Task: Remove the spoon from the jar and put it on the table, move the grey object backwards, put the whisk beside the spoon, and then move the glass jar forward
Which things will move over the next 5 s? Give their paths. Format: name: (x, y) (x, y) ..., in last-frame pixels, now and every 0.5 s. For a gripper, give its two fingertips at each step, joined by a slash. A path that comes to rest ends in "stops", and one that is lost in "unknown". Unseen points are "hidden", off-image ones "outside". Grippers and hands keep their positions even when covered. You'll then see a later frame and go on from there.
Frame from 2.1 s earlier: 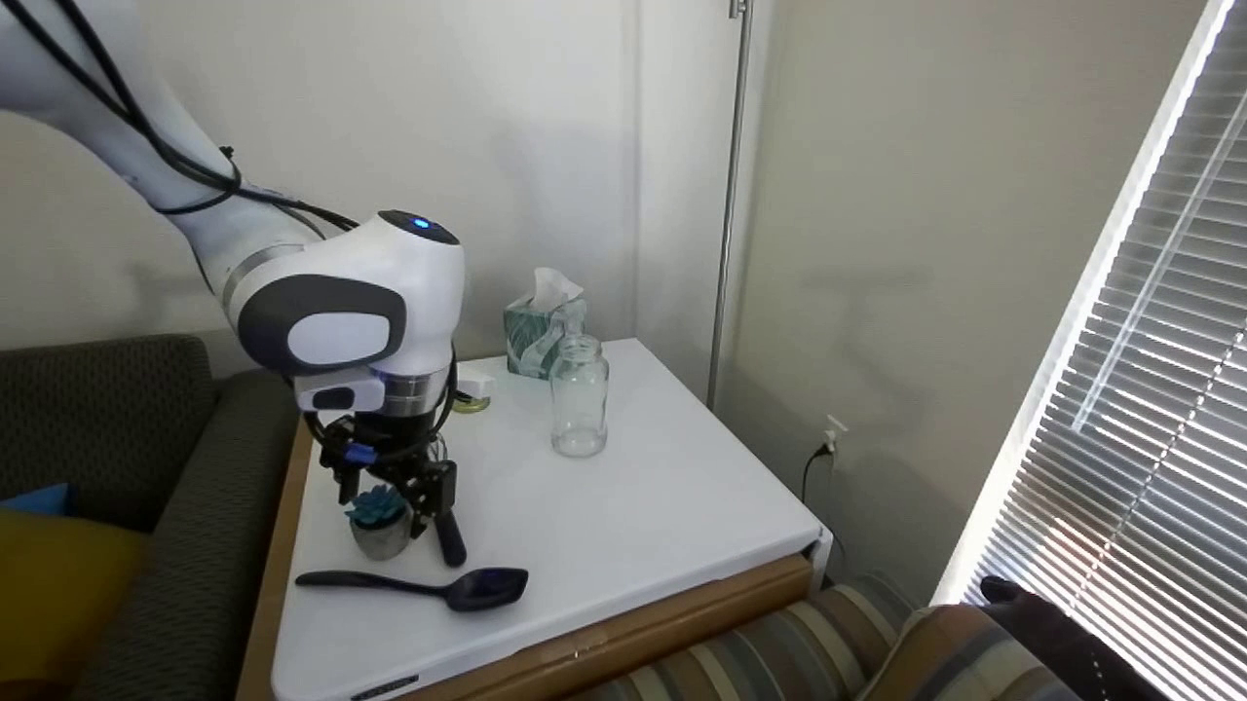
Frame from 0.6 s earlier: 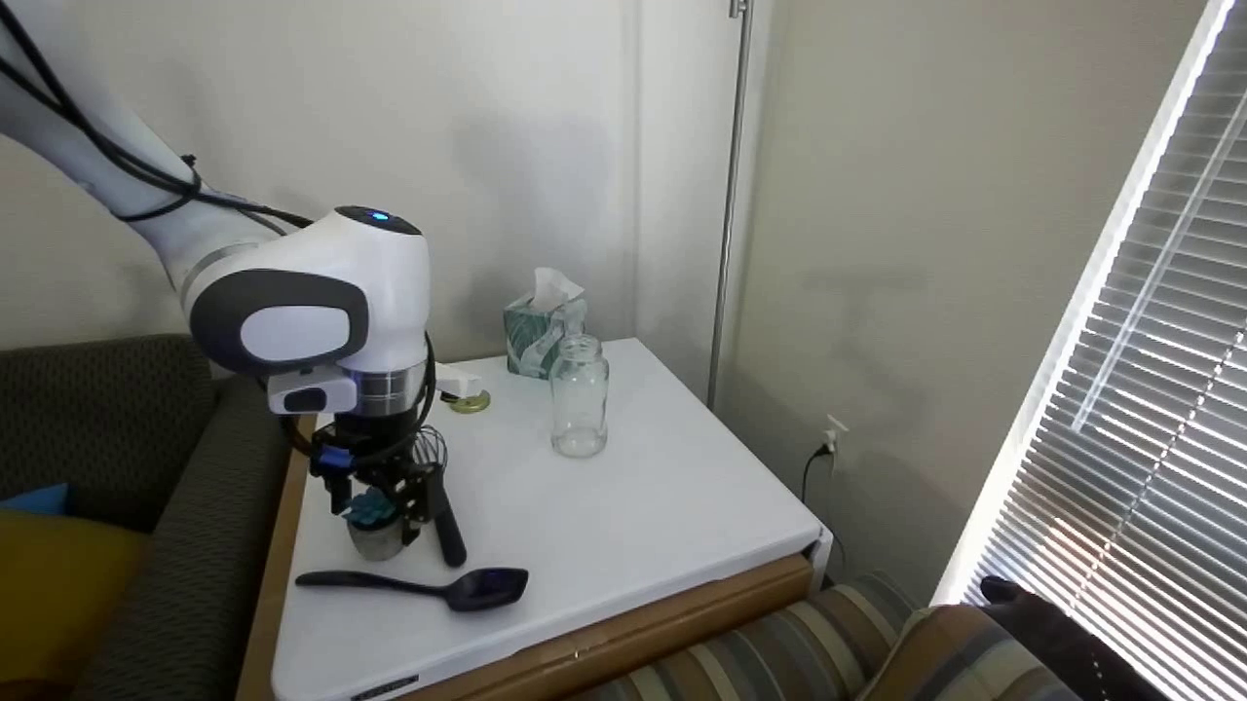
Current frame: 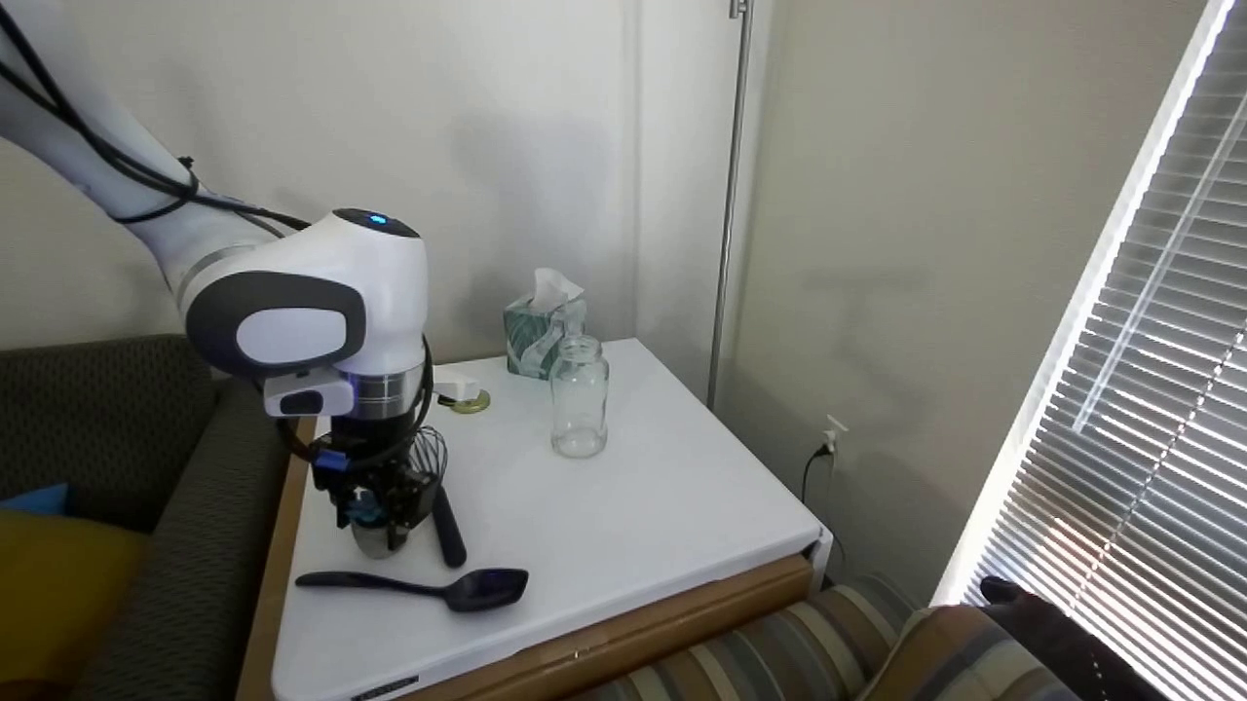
blue succulent in grey pot: (378, 524) (403, 510) (428, 496) (462, 481) (528, 465) (607, 472) (638, 494) (661, 507) stops
gripper: (350, 523)/(394, 543) (356, 522)/(400, 541) (389, 509)/(433, 526) (430, 479)/(469, 502) (501, 455)/(534, 485) (581, 460)/(611, 495) (614, 503)/(644, 540) (641, 497)/(671, 533) (640, 498)/(672, 533) (628, 508)/(663, 542) (621, 489)/(672, 532)

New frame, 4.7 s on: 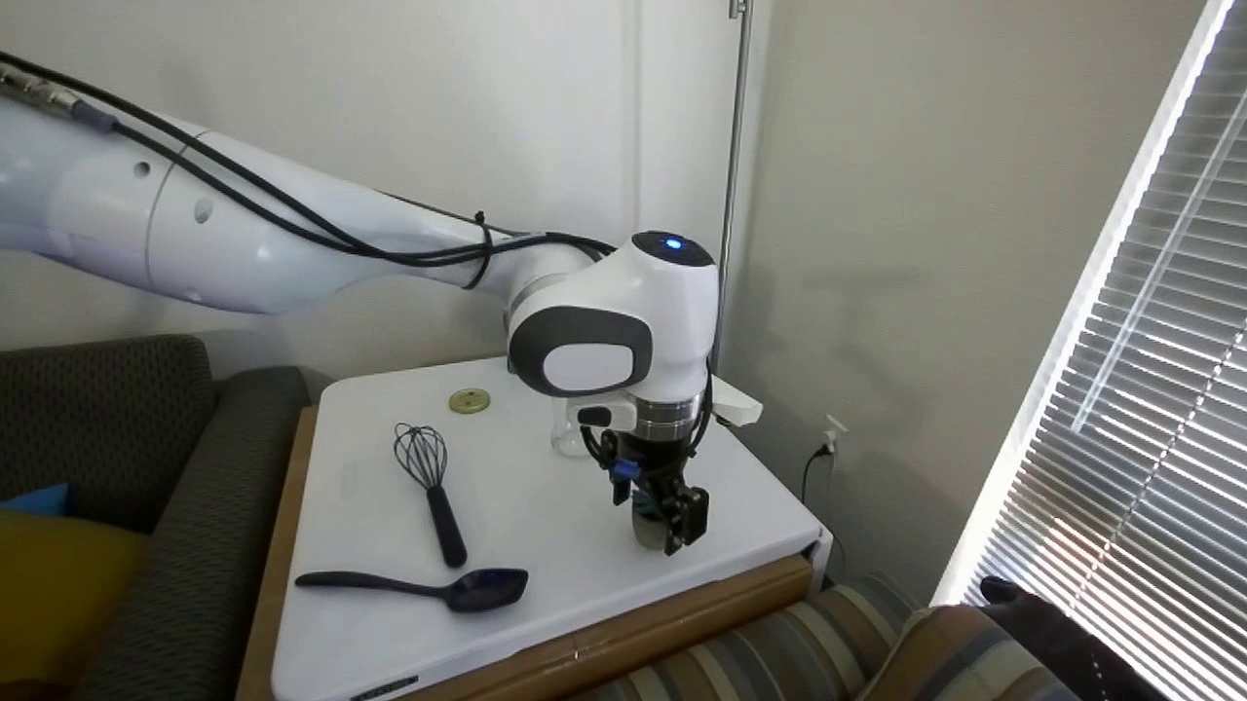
gripper: (622, 503)/(669, 546) (605, 477)/(656, 522) (503, 438)/(555, 477) (449, 439)/(519, 458) (416, 471)/(496, 473) (408, 486)/(488, 481) (392, 485)/(466, 468) (365, 484)/(439, 466) (361, 487)/(432, 461) (399, 503)/(469, 473) (405, 502)/(478, 478)

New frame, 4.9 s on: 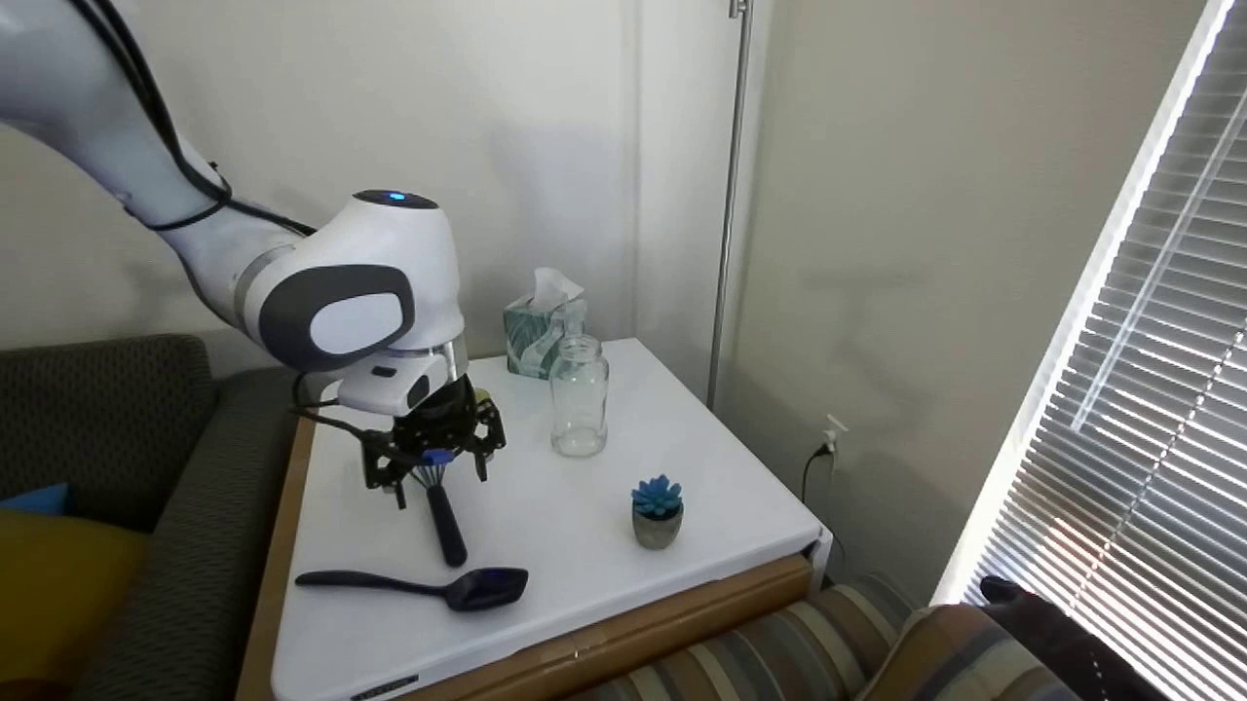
black whisk: (433, 493) (433, 493) (433, 493) (431, 494) (428, 484) (423, 445) (384, 434) (371, 438) (357, 431) (355, 430) (382, 454)
gripper: (406, 502)/(478, 477) (388, 520)/(463, 498) (399, 535)/(459, 518) (427, 522)/(447, 516) (419, 517)/(439, 512) (419, 477)/(438, 471) (371, 464)/(393, 464) (361, 464)/(384, 464) (324, 454)/(343, 461) (322, 452)/(337, 463) (373, 461)/(382, 474)

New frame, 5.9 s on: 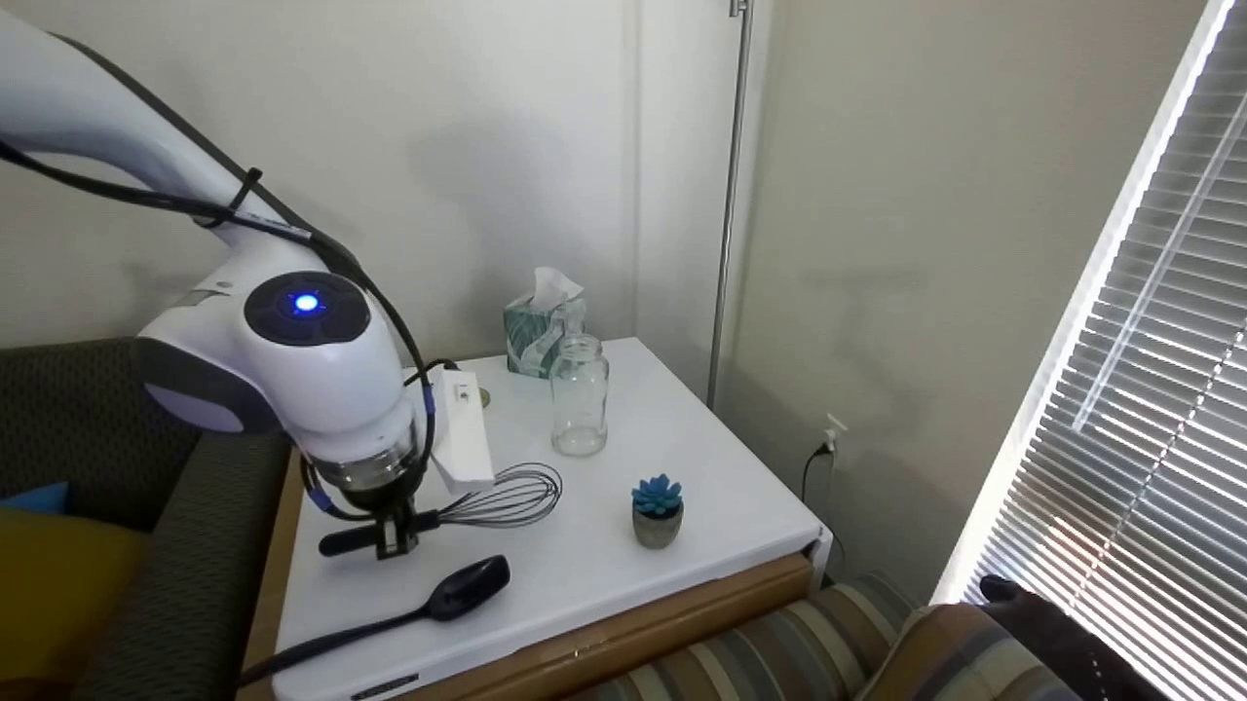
black whisk: (444, 508) (446, 468) (454, 479) (453, 492) (456, 507) stops
gripper: (407, 529)/(408, 547) (410, 465)/(411, 481) (417, 490)/(419, 506) (419, 510)/(422, 527) (421, 527)/(426, 545) (421, 514)/(437, 562) (425, 484)/(449, 543) (432, 448)/(465, 500) (442, 383)/(493, 408) (447, 384)/(501, 400) (440, 408)/(499, 415)

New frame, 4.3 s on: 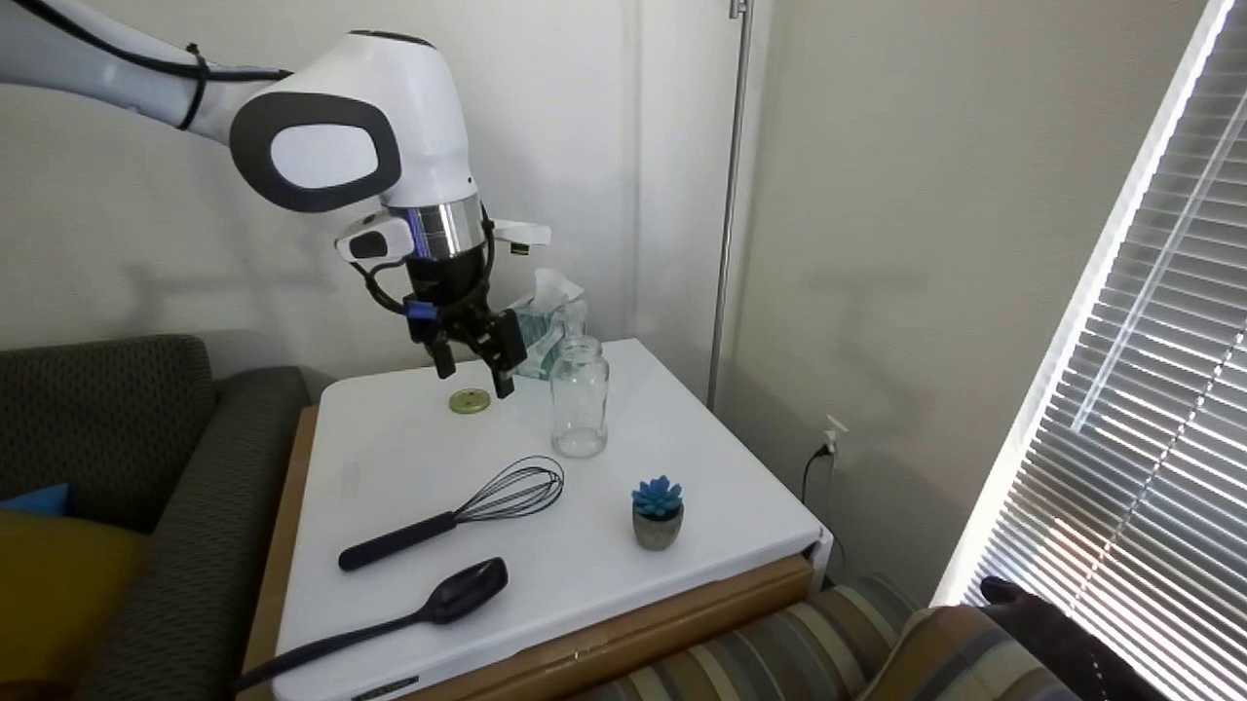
gripper: (449, 375)/(503, 392) (437, 408)/(495, 417) (435, 389)/(502, 395) (436, 327)/(516, 329) (421, 337)/(499, 342) (442, 346)/(517, 342) (496, 324)/(565, 314) (513, 331)/(577, 323) (508, 339)/(570, 331) (504, 354)/(566, 346) (505, 369)/(567, 361)

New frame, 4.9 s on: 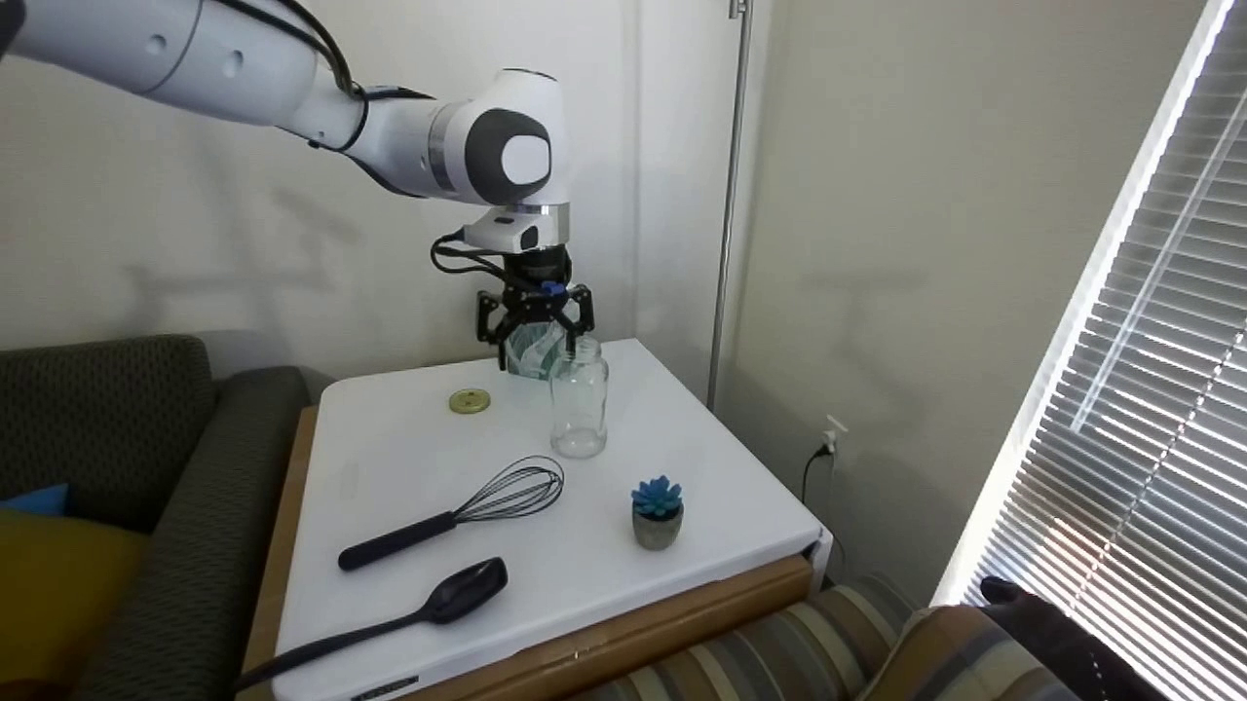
clear glass jar: (579, 397) (573, 402) (560, 405) (539, 406) (518, 407) (471, 402) (441, 412) (434, 423) (426, 428) stops
gripper: (504, 367)/(566, 359) (516, 386)/(562, 380) (533, 391)/(547, 389) (524, 390)/(537, 388) (489, 388)/(502, 388) (433, 380)/(446, 380) (403, 384)/(417, 385) (397, 391)/(411, 394) (389, 394)/(403, 398) (381, 388)/(395, 392) (368, 393)/(381, 396)

